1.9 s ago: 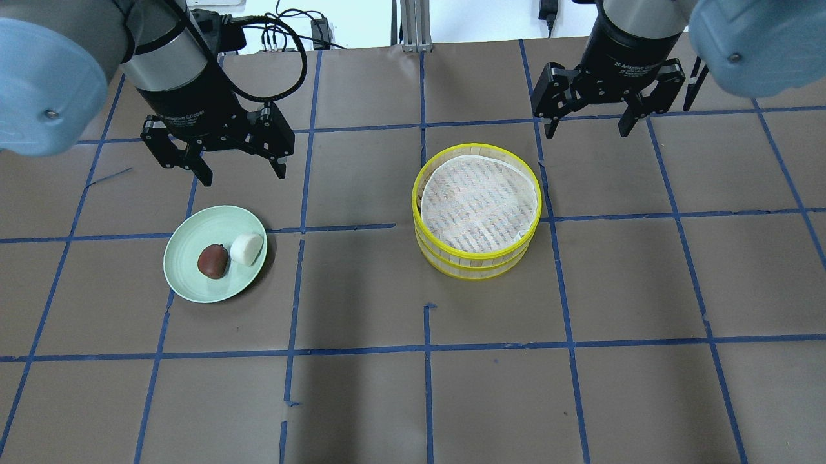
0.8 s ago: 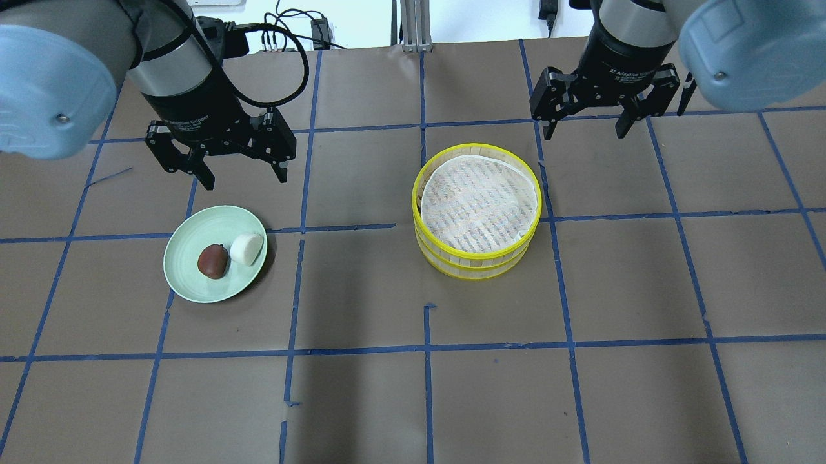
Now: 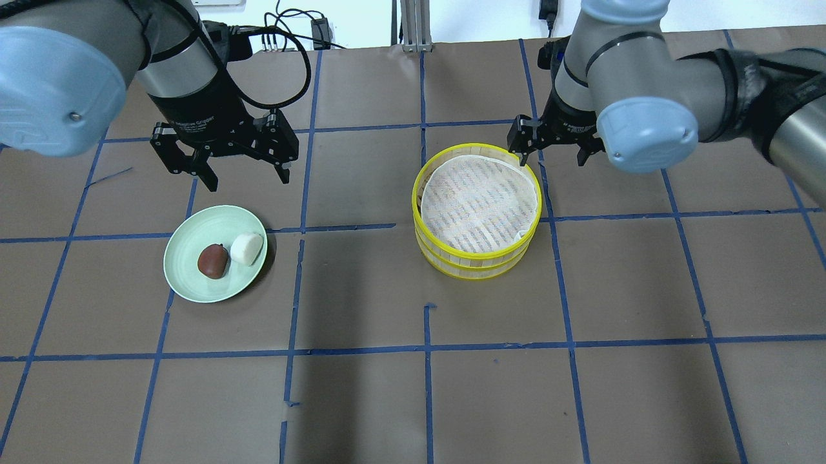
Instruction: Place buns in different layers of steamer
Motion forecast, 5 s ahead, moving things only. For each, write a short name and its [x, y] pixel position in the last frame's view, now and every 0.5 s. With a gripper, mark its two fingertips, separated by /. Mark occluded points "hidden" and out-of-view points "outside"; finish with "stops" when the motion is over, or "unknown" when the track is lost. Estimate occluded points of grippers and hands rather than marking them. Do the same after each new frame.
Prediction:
yellow steamer tier with cloth liner: [478, 205] [478, 205] [478, 205] [480, 202] [489, 190] [549, 161] [601, 159] [629, 161] [631, 172] stops
robot's left gripper: [218, 187]/[283, 179] [225, 198]/[288, 190] [226, 200]/[289, 192] [228, 199]/[291, 192] [228, 199]/[290, 191] [196, 197]/[256, 191] [176, 202]/[223, 206] [201, 222]/[238, 233] [215, 237]/[248, 250] [225, 237]/[255, 250] [236, 248]/[251, 253]
robot's right gripper: [525, 158]/[579, 159] [522, 189]/[563, 190] [529, 197]/[552, 197] [539, 198]/[543, 198] [547, 186]/[552, 186] [615, 154]/[620, 154] [672, 150]/[677, 150] [692, 151]/[697, 151] [695, 159]/[700, 159] stops

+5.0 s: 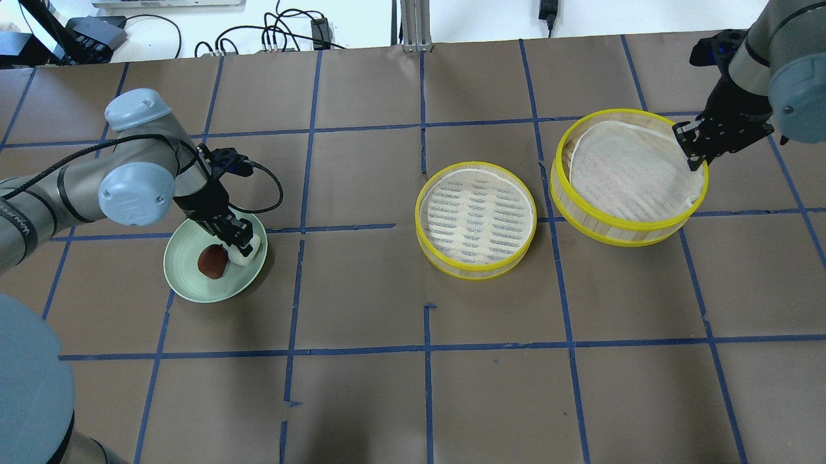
yellow steamer tier with cloth liner: [630, 178] [635, 178] [651, 178] [654, 180] [656, 182] [656, 182] [657, 180] [658, 178] [639, 172] [574, 168] [507, 169]
white bun: [243, 250] [243, 229] [283, 192] [377, 190] [449, 203] [485, 214] [490, 204] [466, 226] [457, 235] stops
robot's left gripper: [236, 248]/[250, 253] [234, 233]/[237, 234] [275, 191]/[279, 191] [410, 184]/[414, 182] [467, 215]/[471, 212] [463, 223]/[483, 214] [453, 218]/[494, 198] [441, 212]/[485, 192] [387, 198]/[433, 183] [297, 201]/[342, 193] [218, 230]/[263, 225]
robot's right gripper: [692, 165]/[697, 165] [694, 164]/[700, 164] [715, 167]/[720, 167] [718, 170]/[723, 169] [718, 171]/[723, 170] [718, 170]/[723, 169] [719, 167]/[725, 167] [721, 166]/[726, 166] [706, 163]/[712, 163] [632, 162]/[637, 163] [569, 167]/[574, 167]

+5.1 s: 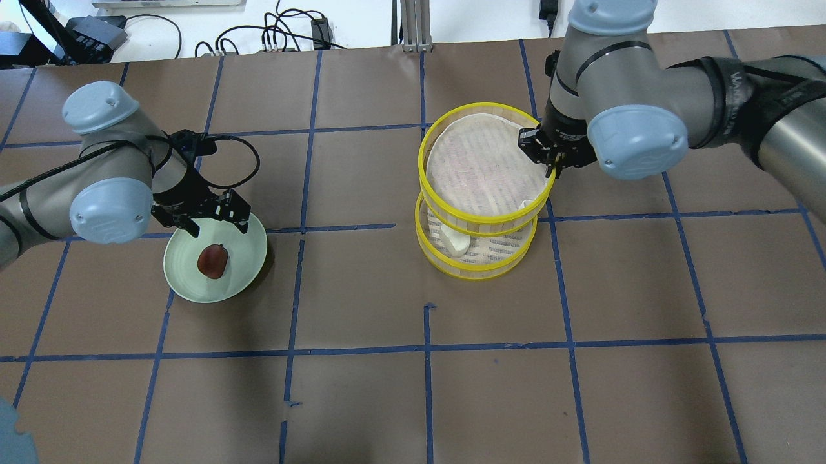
yellow steamer tier with cloth liner: [487, 169] [477, 192] [481, 205] stops
brown bun: [213, 260] [213, 260] [213, 260] [213, 261] [213, 261] [212, 258] [209, 250] [206, 241] [204, 236] [204, 236] [232, 208]
robot's left gripper: [205, 232]/[250, 228] [190, 237]/[234, 234] [194, 243]/[237, 240] [197, 252]/[239, 249] [199, 264]/[239, 262] [204, 265]/[232, 264] [211, 255]/[215, 255] [201, 238]/[205, 238] [200, 238]/[204, 238] [200, 238]/[204, 238] [214, 217]/[219, 217]
robot's right gripper: [554, 171]/[559, 172] [540, 201]/[545, 201] [544, 204]/[548, 205] [543, 202]/[547, 203] [541, 202]/[545, 202] [541, 201]/[545, 201] [541, 203]/[545, 203] [540, 202]/[545, 203] [539, 204]/[544, 204] [536, 204]/[548, 205] [530, 174]/[569, 177]

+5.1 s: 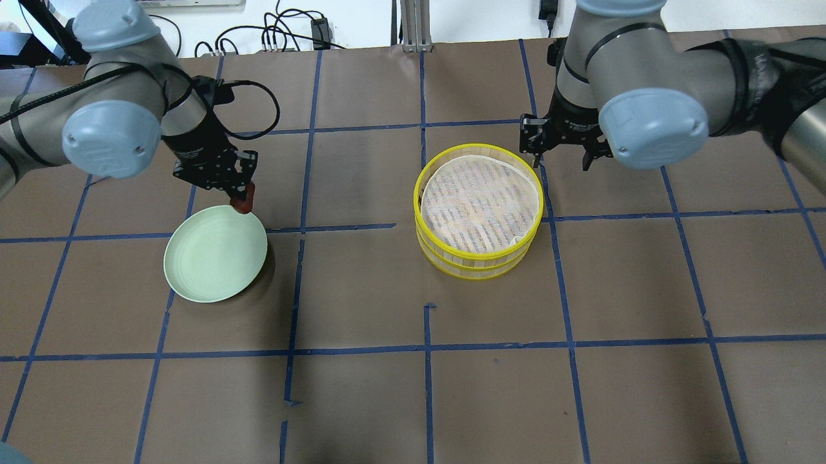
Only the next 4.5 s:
brown bun: [243, 197] [343, 184] [437, 181] [472, 195] [470, 201] [465, 205] [451, 209] [440, 208] stops
robot's left gripper: [230, 203]/[235, 203] [328, 176]/[332, 174] [448, 180]/[453, 177] [474, 204]/[478, 202] [463, 205]/[493, 191] [463, 203]/[496, 187] [432, 181]/[469, 163] [267, 151]/[324, 138] [165, 176]/[233, 173] [186, 186]/[252, 178]
robot's right gripper: [536, 164]/[580, 167] [576, 143]/[635, 145] [601, 139]/[669, 142] [596, 136]/[666, 140] [594, 135]/[664, 140] [594, 136]/[664, 140] [593, 133]/[663, 138] [585, 125]/[654, 130] [581, 127]/[651, 130] [560, 137]/[629, 137]

